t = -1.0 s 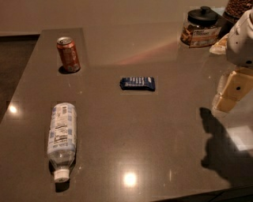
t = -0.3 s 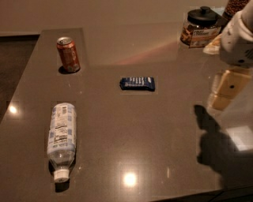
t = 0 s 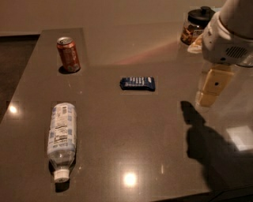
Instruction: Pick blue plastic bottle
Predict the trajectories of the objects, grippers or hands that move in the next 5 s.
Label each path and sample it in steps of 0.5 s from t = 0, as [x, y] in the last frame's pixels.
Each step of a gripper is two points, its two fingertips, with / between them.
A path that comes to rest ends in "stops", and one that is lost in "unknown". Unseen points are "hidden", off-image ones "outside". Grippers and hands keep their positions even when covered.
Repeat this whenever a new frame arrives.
clear plastic bottle with blue label: [62, 139] [62, 139] [62, 139] [62, 139] [62, 139] [62, 139] [62, 139] [62, 139] [60, 140] [64, 127] [68, 110]
robot gripper: [189, 50]/[201, 109] [153, 51]/[178, 106] [115, 55]/[149, 105] [86, 72]/[132, 113] [60, 88]/[116, 120] [42, 101]/[104, 127] [35, 111]/[98, 130] [36, 119]/[90, 132] [52, 124]/[79, 132] [61, 114]/[83, 123] [72, 99]/[91, 108]

